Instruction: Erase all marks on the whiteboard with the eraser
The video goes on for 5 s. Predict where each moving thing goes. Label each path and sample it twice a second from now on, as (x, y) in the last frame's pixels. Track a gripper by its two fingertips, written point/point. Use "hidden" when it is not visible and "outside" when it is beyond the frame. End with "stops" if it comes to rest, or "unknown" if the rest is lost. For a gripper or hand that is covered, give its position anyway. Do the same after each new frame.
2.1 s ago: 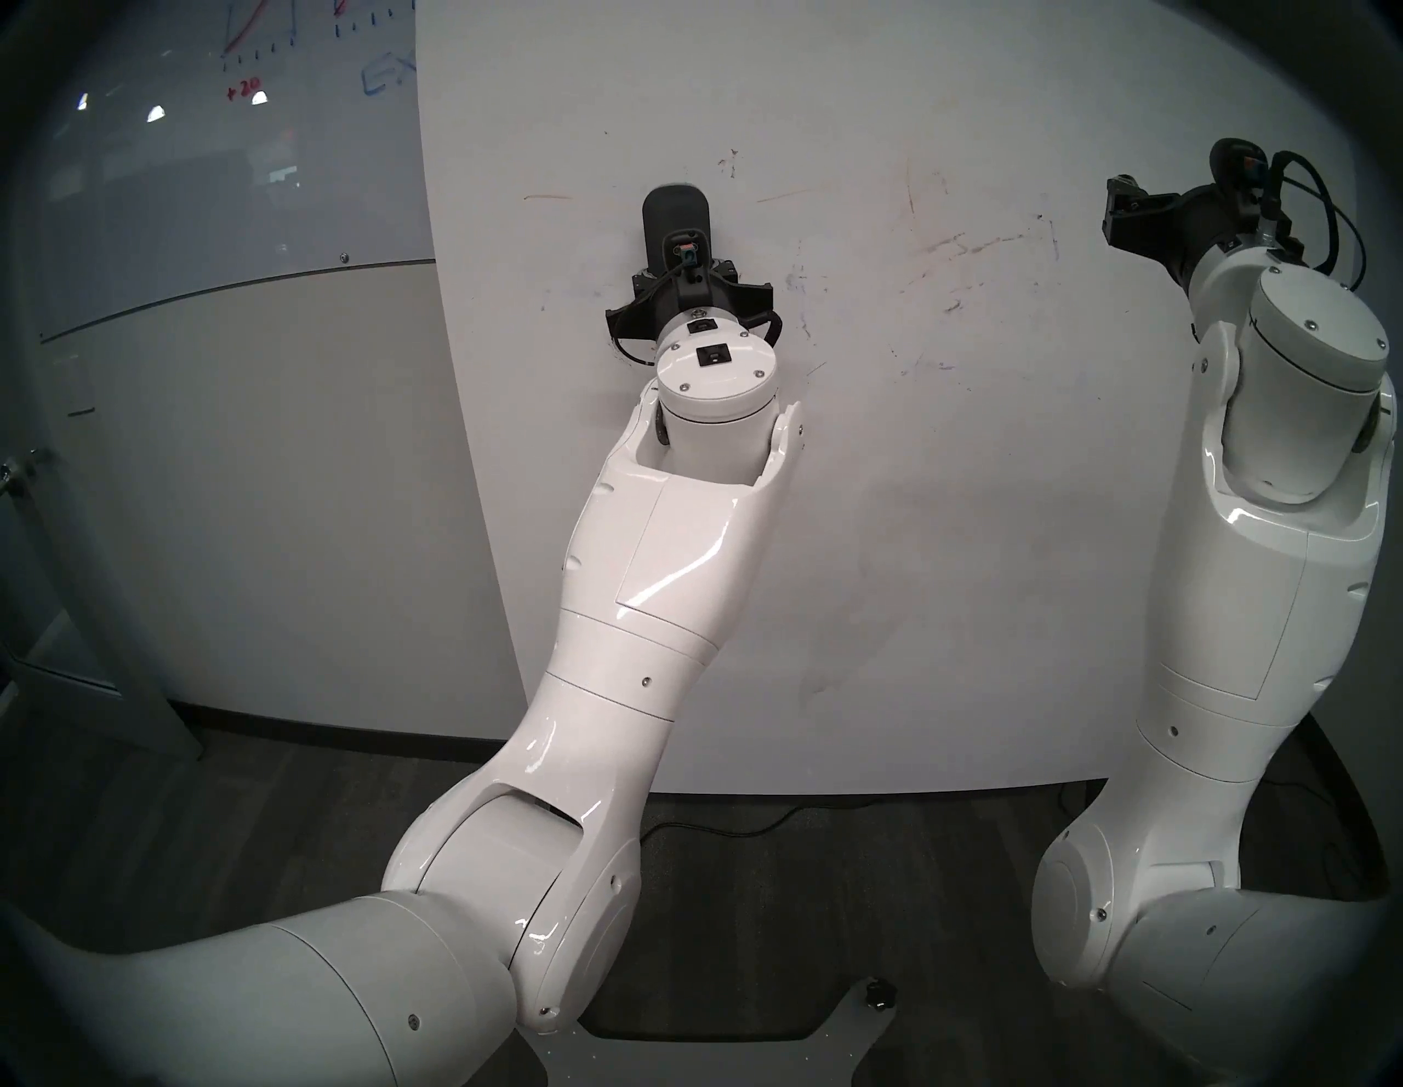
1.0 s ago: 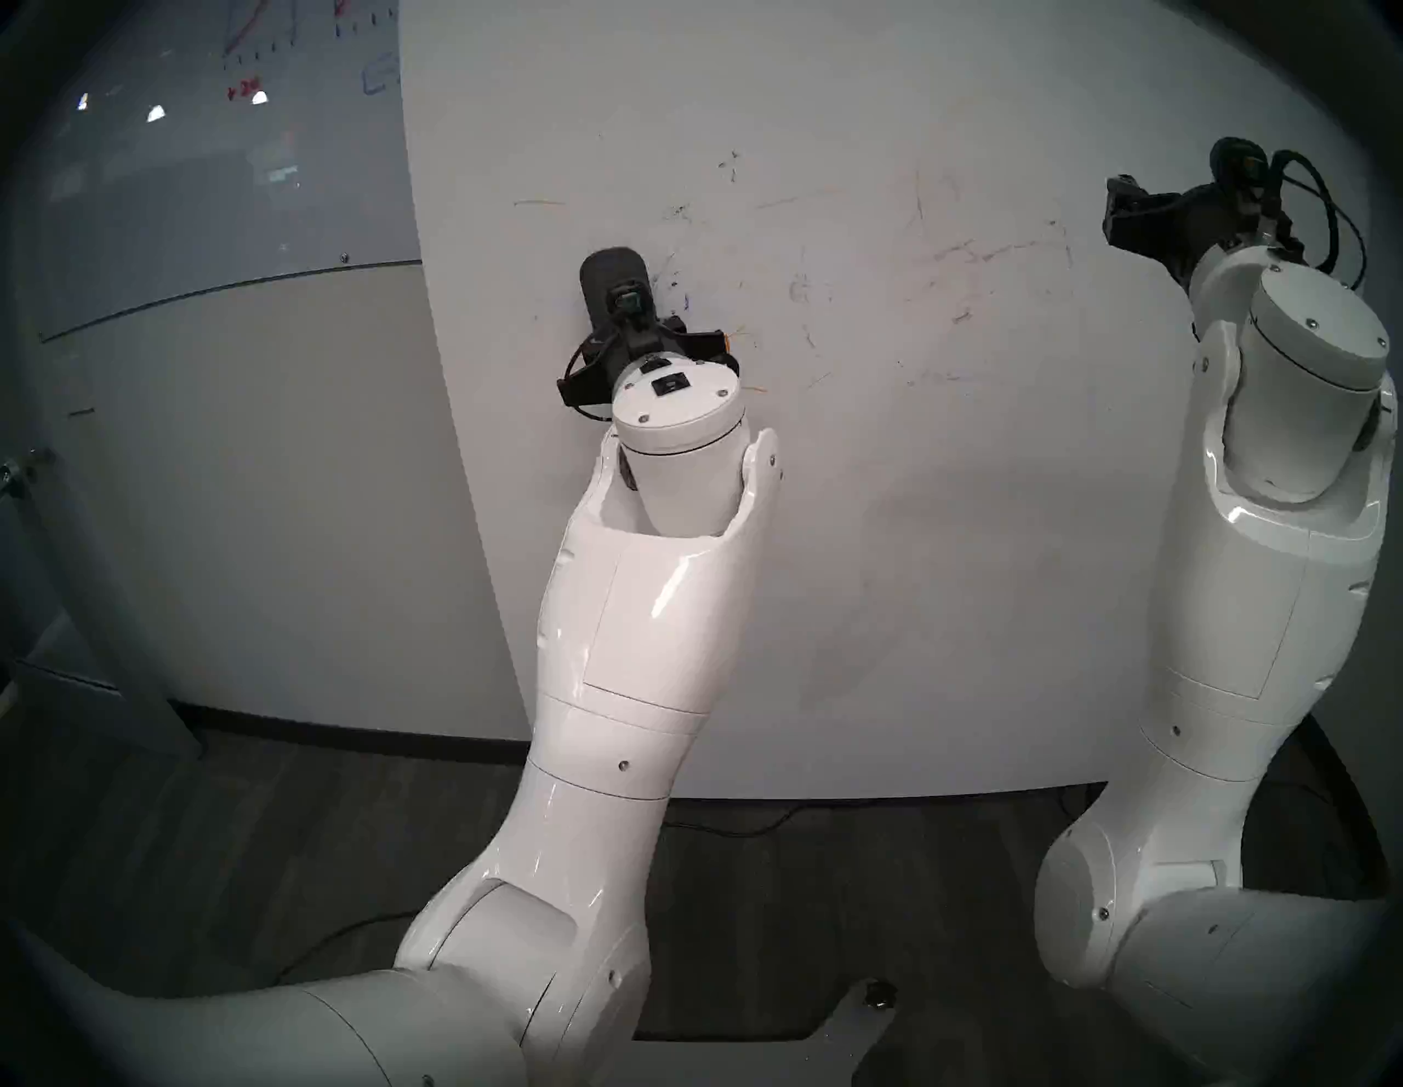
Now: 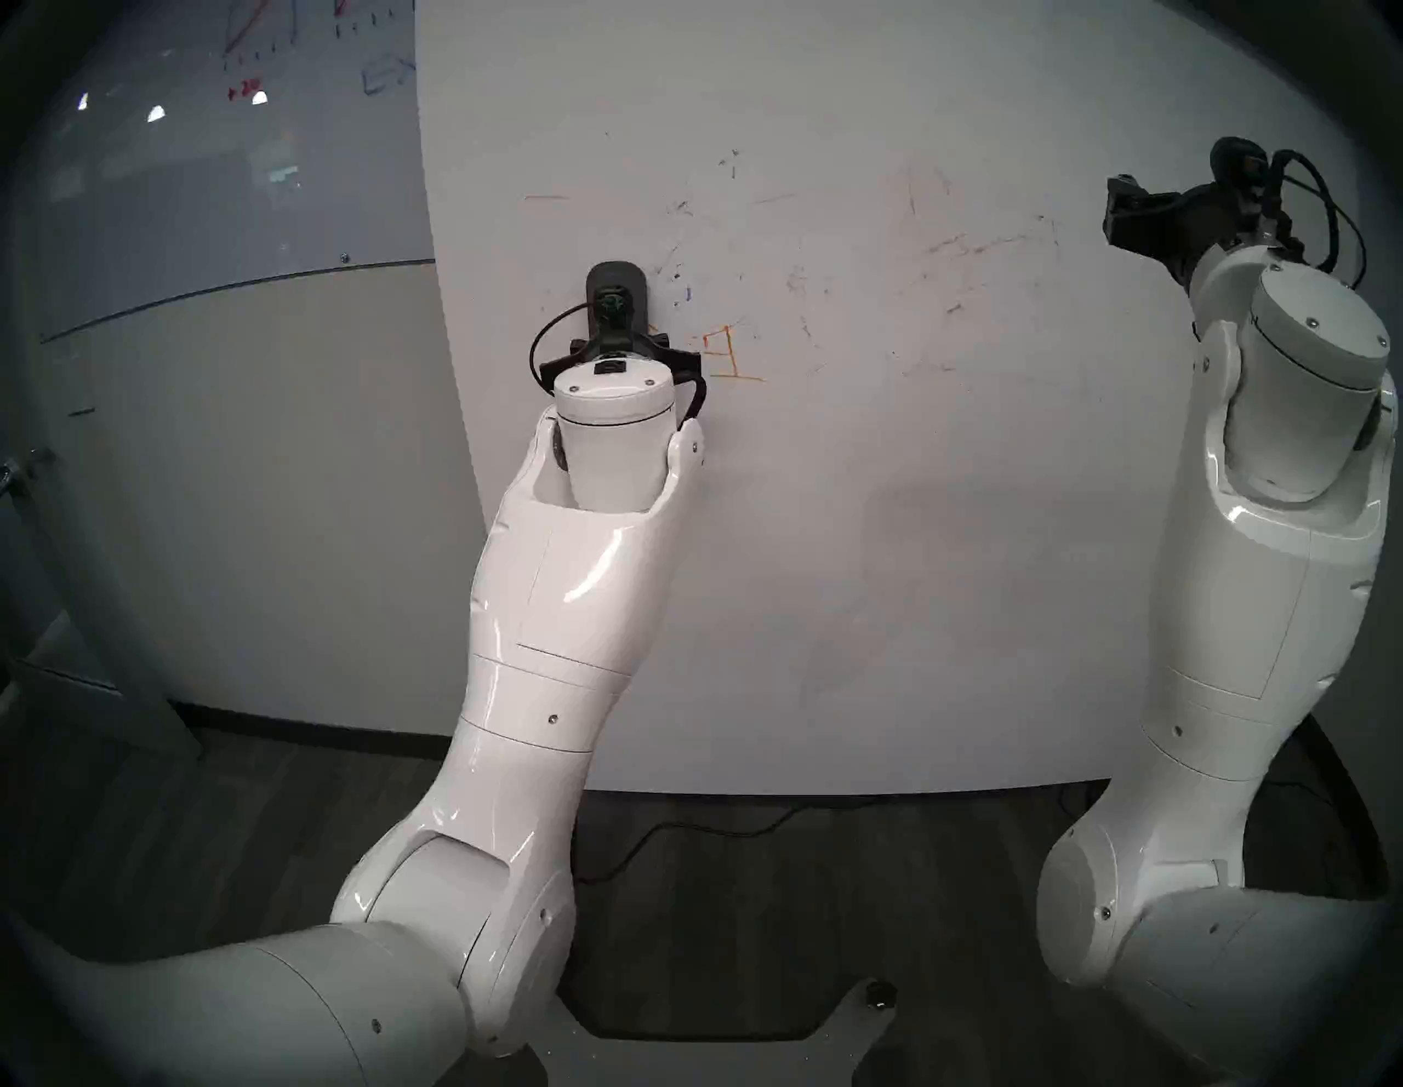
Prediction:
black whiteboard eraser: (618, 324) (620, 320) (620, 320) (620, 322) (618, 326) (614, 329) (594, 322) (592, 320) (590, 362) stops
robot's left gripper: (603, 334)/(642, 331) (598, 325)/(636, 324) (585, 323)/(649, 321) (586, 319)/(652, 316) (586, 313)/(654, 319) (585, 310)/(652, 320) (579, 310)/(628, 308) (573, 314)/(621, 302) stops

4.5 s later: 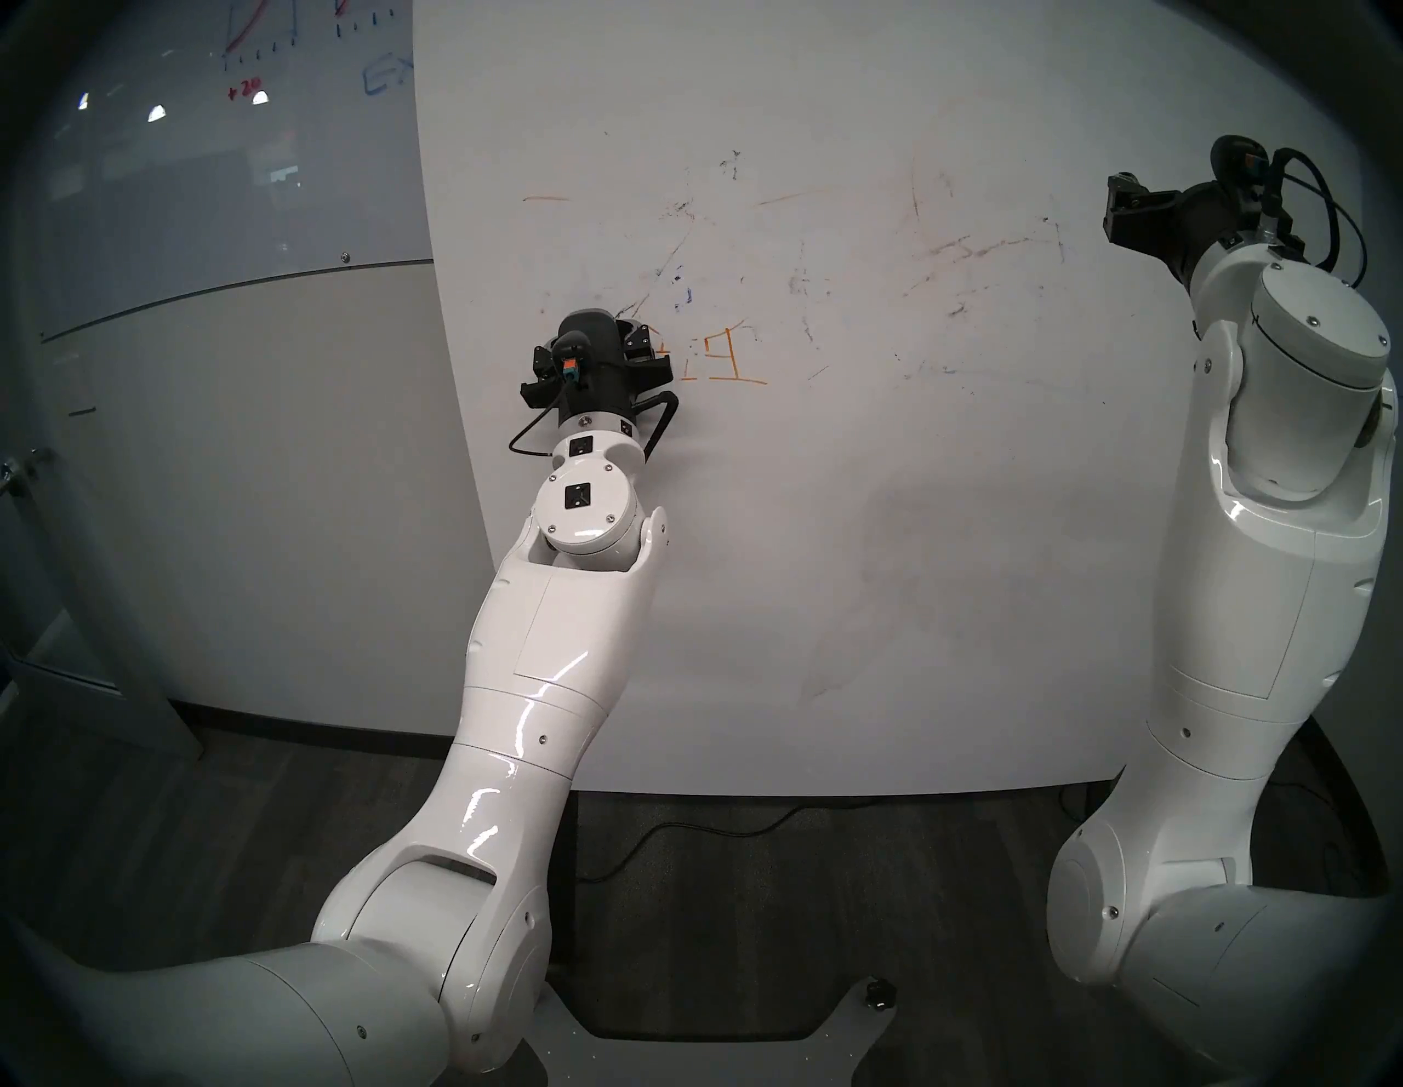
robot's left gripper: (568, 311)/(622, 299) (568, 309)/(623, 298) (571, 306)/(620, 298) (575, 301)/(624, 297) (576, 297)/(626, 300) (575, 293)/(625, 298) (585, 288)/(633, 297) (590, 284)/(638, 295) (576, 280)/(654, 300) stops

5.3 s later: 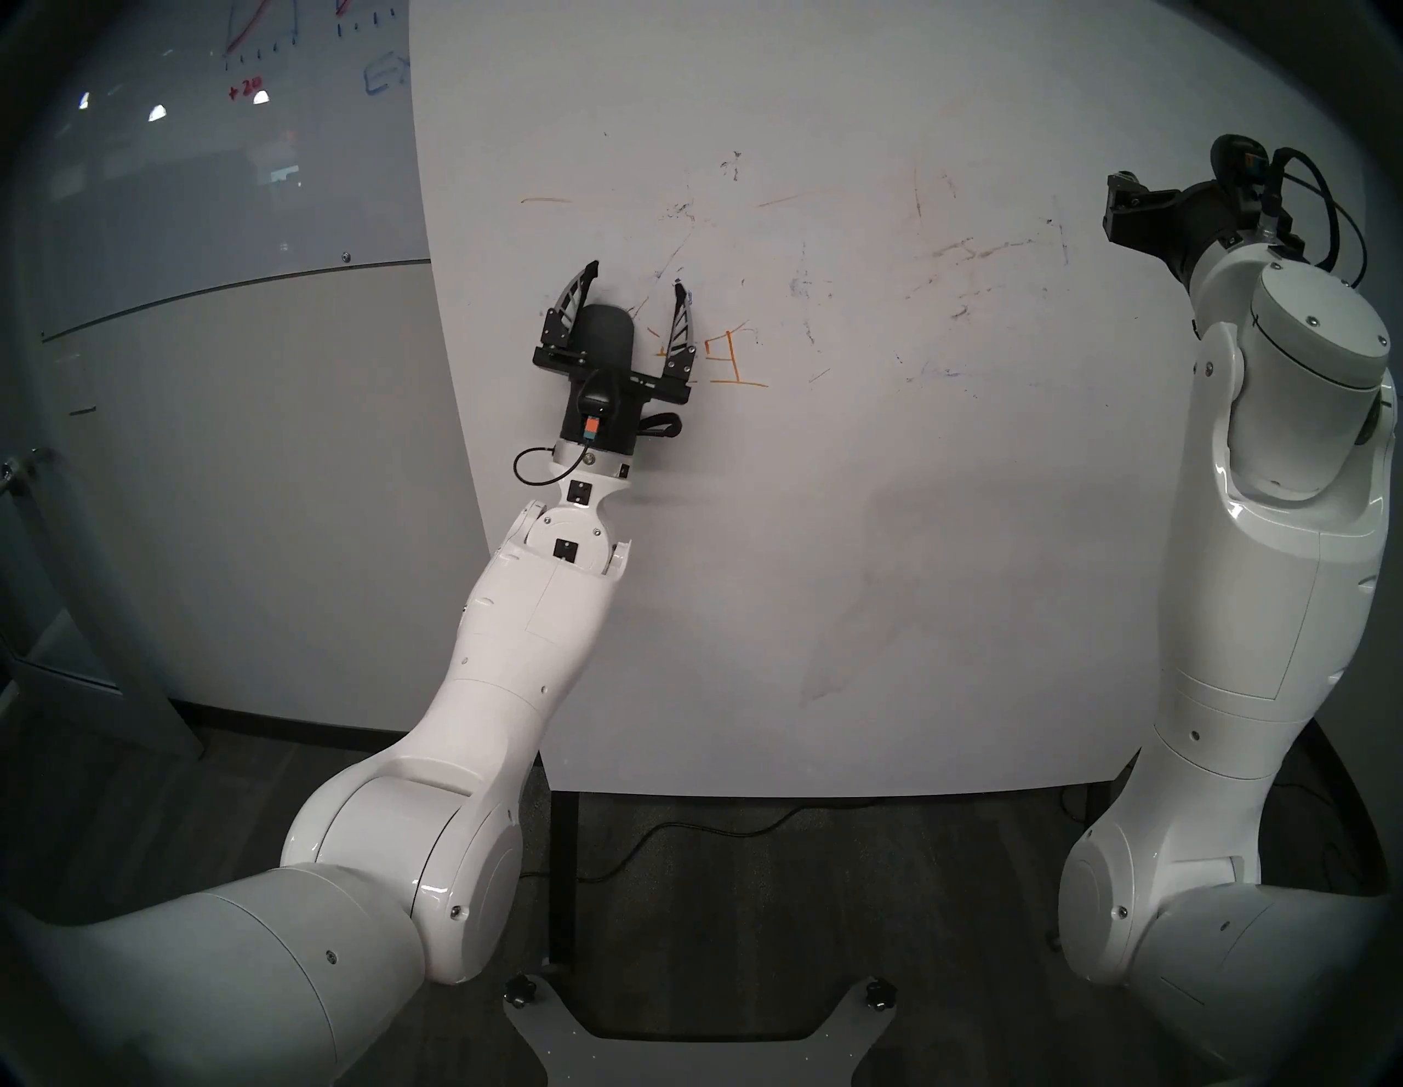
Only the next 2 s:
robot's left gripper: (599, 255)/(681, 277) (783, 39)/(899, 83) outside outside outside

